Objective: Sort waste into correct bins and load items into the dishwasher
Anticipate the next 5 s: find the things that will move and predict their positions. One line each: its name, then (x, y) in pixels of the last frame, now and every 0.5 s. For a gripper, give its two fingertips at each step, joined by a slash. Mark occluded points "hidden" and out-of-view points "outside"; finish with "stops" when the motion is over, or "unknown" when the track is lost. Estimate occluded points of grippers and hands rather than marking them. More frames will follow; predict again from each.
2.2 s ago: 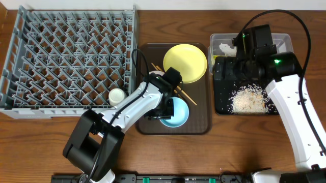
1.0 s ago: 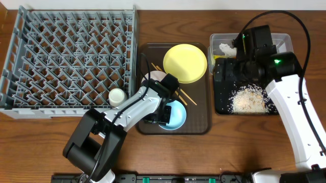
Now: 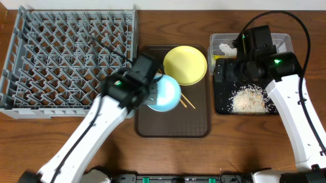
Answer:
light blue bowl: (163, 93) (121, 61) (94, 45) (89, 30) (89, 19) (107, 21) (105, 22) (109, 23) (113, 23) (121, 37) (122, 42)
robot's left gripper: (143, 92)/(144, 92) (90, 54)/(91, 54) (90, 48)/(91, 48) (75, 30)/(76, 30) (84, 22)/(85, 22) (98, 16)/(99, 16) (97, 18)/(97, 18) (107, 18)/(113, 20) (109, 24)/(114, 26) (122, 28)/(128, 31) (113, 33)/(124, 36)

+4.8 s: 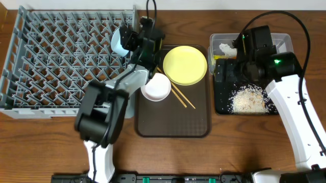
robot's left gripper: (120, 29)/(127, 31) (118, 47)/(133, 49) (131, 77)/(148, 78) (133, 80)/(153, 80) (133, 84)/(152, 83) (129, 86)/(147, 83) (130, 90)/(147, 86) (126, 92)/(142, 87) (132, 93)/(146, 89) (137, 92)/(151, 89) (141, 94)/(152, 91)

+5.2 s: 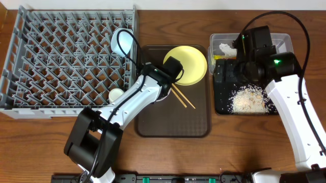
pale pink bowl: (156, 87) (156, 87) (156, 87) hidden hidden hidden (161, 92) (163, 98) stops
robot's left gripper: (140, 94)/(152, 91) (140, 96)/(151, 93) (140, 98)/(151, 95) (140, 99)/(151, 96) (143, 99)/(148, 97) (142, 99)/(146, 99) (146, 98)/(150, 98) (148, 98)/(149, 98) (146, 97)/(147, 97) (147, 99)/(153, 98) (144, 96)/(152, 95)

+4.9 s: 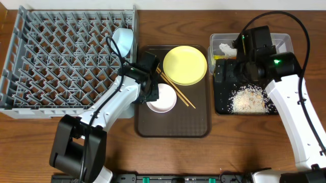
pale pink bowl: (161, 98) (161, 98) (162, 97) (144, 72) (115, 57) (101, 52) (99, 53) (100, 56) (101, 59) (101, 60) (104, 61)
robot's left gripper: (144, 97)/(152, 96) (146, 98)/(151, 98) (148, 101)/(149, 100) (126, 69)/(127, 69) (94, 51)/(95, 51) (89, 51)/(90, 51) (91, 55)/(91, 55) (92, 60)/(93, 60) (94, 63)/(94, 63) (92, 60)/(93, 60) (94, 64)/(95, 64)

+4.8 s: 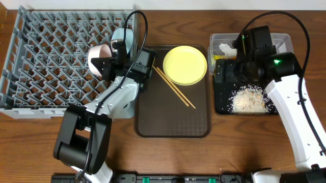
pale pink bowl: (101, 60) (110, 63) (115, 69) (116, 72) stops
yellow plate: (185, 65) (185, 65) (185, 65) (185, 65) (185, 65) (185, 65) (185, 65) (189, 65) (193, 65) (189, 65) (164, 47)
robot's left gripper: (92, 61)/(93, 61) (101, 64)/(102, 64) (109, 68)/(115, 69) (121, 65)/(133, 66) (149, 65)/(162, 67) (160, 54)/(172, 54) (160, 60)/(171, 57) (165, 65)/(176, 63) (173, 65)/(174, 65) (167, 64)/(168, 64) (147, 32)/(148, 32)

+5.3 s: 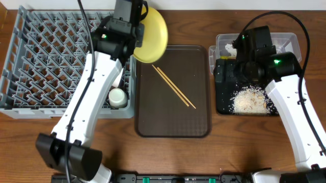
yellow plate: (148, 35) (103, 38) hidden (78, 59) (77, 59) (78, 61) (59, 70) (59, 70) (59, 70) (61, 71) (66, 73)
robot's left gripper: (123, 27)/(124, 27) (88, 22)/(89, 23) (58, 34)/(59, 34) (63, 36)/(64, 37) (65, 39)/(66, 40) (68, 42)/(68, 42) (76, 46)/(80, 49) (87, 48)/(101, 50) (76, 59)/(88, 58) (84, 66)/(92, 65) (86, 72)/(94, 71)

